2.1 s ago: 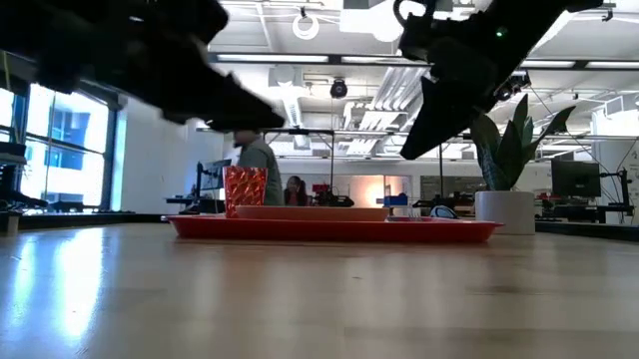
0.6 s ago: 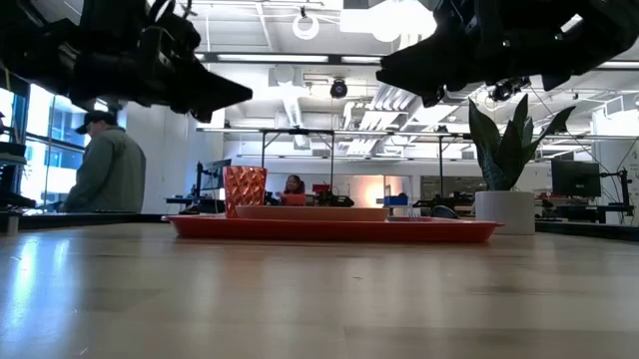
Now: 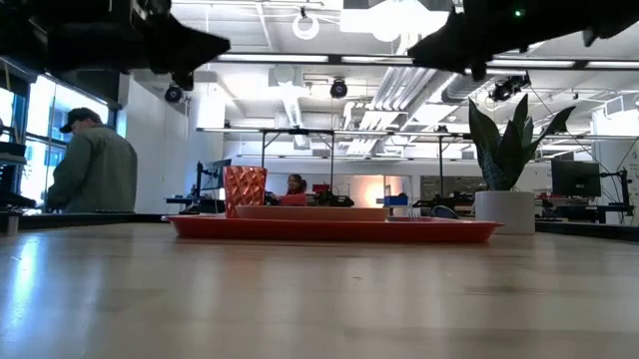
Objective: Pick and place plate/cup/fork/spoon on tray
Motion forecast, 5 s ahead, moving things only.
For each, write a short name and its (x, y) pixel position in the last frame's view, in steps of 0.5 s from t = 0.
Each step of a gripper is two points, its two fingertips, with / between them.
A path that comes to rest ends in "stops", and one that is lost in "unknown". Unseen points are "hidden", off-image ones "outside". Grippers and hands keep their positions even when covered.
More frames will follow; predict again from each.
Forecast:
robot's left gripper: (232, 44)/(232, 44) (226, 64)/(226, 63) (216, 69)/(215, 68) (214, 82)/(214, 81) (215, 97)/(215, 97) (208, 74)/(208, 74) (196, 44)/(196, 43) (188, 46)/(188, 46) (175, 43)/(175, 43) (163, 51)/(163, 51) (166, 82)/(166, 82)
robot's right gripper: (405, 51)/(409, 60) (420, 47)/(419, 49) (464, 27)/(464, 27) (487, 20)/(487, 20) (461, 21)/(461, 21) outside (502, 22)/(502, 22) (538, 0)/(538, 0) (524, 24)/(524, 24) (521, 38)/(521, 38) (519, 53)/(519, 53)

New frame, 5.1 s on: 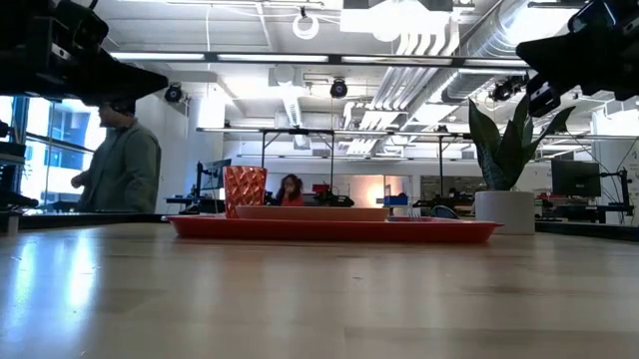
robot's left gripper: (167, 82)/(167, 82) (165, 93)/(165, 93) (164, 112)/(164, 112) stops
robot's right gripper: (519, 51)/(519, 51) (516, 76)/(516, 76) (509, 85)/(509, 85) stops

